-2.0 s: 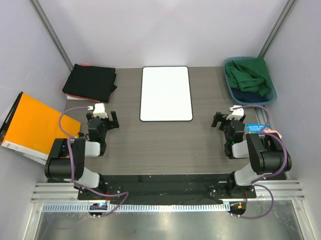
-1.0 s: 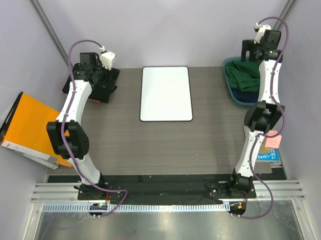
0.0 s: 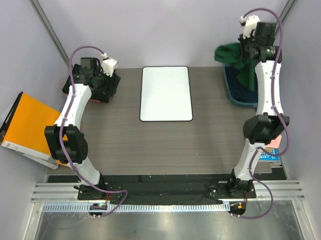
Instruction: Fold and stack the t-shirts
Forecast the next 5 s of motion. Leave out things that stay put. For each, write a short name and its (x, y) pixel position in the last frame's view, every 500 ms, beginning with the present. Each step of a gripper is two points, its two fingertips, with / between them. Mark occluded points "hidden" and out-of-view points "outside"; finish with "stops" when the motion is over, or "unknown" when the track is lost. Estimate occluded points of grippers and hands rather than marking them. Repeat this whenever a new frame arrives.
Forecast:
green t-shirt: (241, 62) (209, 78) (192, 118) (192, 119) (192, 119) (192, 115) (191, 108) (188, 96) (185, 90) (183, 87) (182, 89)
robot's left gripper: (102, 84)/(116, 92) (107, 87)/(118, 94) (116, 88)/(129, 97) (123, 93)/(134, 101) (144, 101)/(152, 110) (144, 99)/(152, 109) (143, 99)/(151, 108) (153, 95)/(160, 104) (165, 89)/(171, 99) (183, 90)/(183, 90) (176, 90)/(179, 94)
robot's right gripper: (242, 52)/(244, 51) (210, 50)/(212, 49) (220, 103)/(234, 92) (185, 116)/(193, 103) (196, 108)/(199, 104) (189, 107)/(196, 97) (190, 104)/(190, 104) (179, 38)/(179, 38) (184, 18)/(184, 18) (188, 17)/(188, 17) (198, 12)/(198, 12)

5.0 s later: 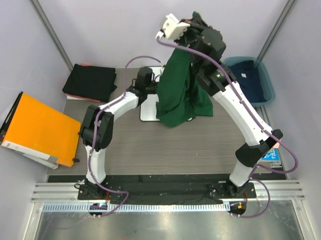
green t-shirt: (183, 89) (178, 95) (172, 101) (170, 104) (170, 104) (170, 104) (170, 104) (169, 103) (162, 95) (150, 92) (146, 97)
robot's left gripper: (178, 92)/(180, 95) (128, 71)/(136, 74) (119, 79)/(127, 82) (133, 91)/(140, 97) (144, 97)/(148, 104) (165, 93)/(169, 102) (176, 102)/(179, 111) (178, 107)/(178, 107) (163, 70)/(163, 70) (140, 51)/(141, 51) (137, 52)/(137, 52)
robot's right gripper: (197, 14)/(197, 14) (178, 11)/(178, 11) (136, 40)/(148, 25) (174, 78)/(182, 62) (200, 98)/(209, 86) (203, 97)/(213, 87) (208, 92)/(218, 83) (207, 91)/(218, 82) (202, 91)/(212, 83) (174, 101)/(180, 92) (163, 107)/(170, 98)

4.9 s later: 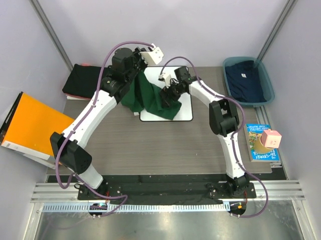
green t-shirt: (146, 97) (146, 97) (152, 90) (170, 71) (179, 93) (180, 103) (173, 106) (166, 109) (163, 109) stops
robot's left gripper: (137, 52)/(137, 52) (132, 54)/(132, 54) (112, 51)/(112, 51) (111, 61)/(111, 61) (119, 78)/(119, 78) (129, 104)/(129, 104) (123, 111)/(125, 114) (84, 87)/(103, 94) (59, 80)/(82, 82) (50, 77)/(74, 78) (51, 78)/(75, 79)
robot's right gripper: (162, 107)/(170, 98) (163, 104)/(163, 103) (185, 69)/(185, 69) (242, 11)/(242, 11) outside (171, 46)/(182, 34) (162, 63)/(174, 48) (143, 125)/(145, 111) (127, 129)/(128, 115) (120, 137)/(122, 125) (120, 144)/(122, 133)

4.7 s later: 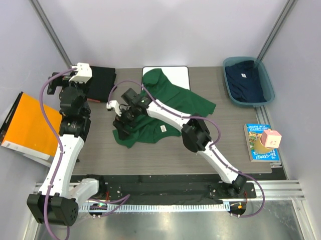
green t-shirt: (163, 109) (163, 109) (163, 109) (168, 108) (180, 103) (186, 107) (185, 119) (186, 120) (186, 120) (184, 119) (179, 116)
robot's left gripper: (50, 77)/(74, 78) (52, 78)/(75, 79) (56, 81)/(78, 83) (72, 85)/(93, 90) (111, 82)/(125, 94) (127, 71)/(137, 85) (158, 87)/(161, 102) (164, 108)/(165, 123) (168, 109)/(169, 123) (166, 113)/(166, 113) (136, 92)/(136, 92)
robot's right gripper: (119, 139)/(121, 128) (121, 146)/(123, 135) (125, 141)/(125, 141) (140, 128)/(140, 128) (175, 87)/(175, 87) (209, 101)/(209, 101) (202, 130)/(202, 130) (201, 126)/(201, 126) stops

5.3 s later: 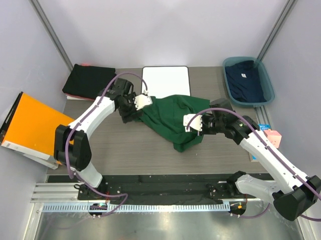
green t-shirt: (172, 117) (172, 117) (172, 117) (172, 118) (173, 118) (173, 118) (174, 117) (174, 117) (165, 129) (162, 131) (162, 131)
robot's left gripper: (128, 108)/(132, 120) (145, 77)/(150, 92) (167, 93)/(166, 107) (176, 90)/(175, 101) (173, 95)/(171, 107) (172, 99)/(170, 107) (170, 102)/(167, 107) (164, 108)/(163, 108) (149, 131)/(149, 131) (148, 107)/(148, 110) (150, 99)/(147, 104)
robot's right gripper: (200, 125)/(200, 125) (200, 126)/(200, 125) (200, 125)/(200, 125) (202, 124)/(202, 124) (201, 122)/(201, 122) (202, 120)/(202, 120) (202, 116)/(202, 116) (203, 114)/(203, 114) (203, 111)/(203, 111) stops

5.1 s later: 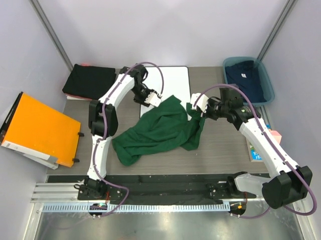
green t-shirt: (162, 131) (162, 131) (162, 131) (162, 131) (162, 131) (163, 125) (169, 89) (179, 61) (173, 97) (177, 118) (177, 118)
robot's left gripper: (150, 101)/(146, 106) (150, 114)/(145, 120) (148, 119)/(143, 124) (147, 121)/(144, 124) (147, 123)/(147, 123) (145, 99)/(145, 99) (125, 57)/(125, 57) (103, 36)/(103, 36) (112, 98)/(112, 98) (120, 116)/(120, 116) (124, 110)/(124, 110)
robot's right gripper: (201, 111)/(201, 110) (202, 111)/(202, 110) (202, 111)/(202, 111) (202, 110)/(202, 110) (202, 110)/(202, 110) (203, 106)/(203, 106) (211, 74)/(211, 74) (235, 38)/(235, 38) (218, 114)/(219, 111) (214, 145)/(214, 129) (196, 160)/(194, 149)

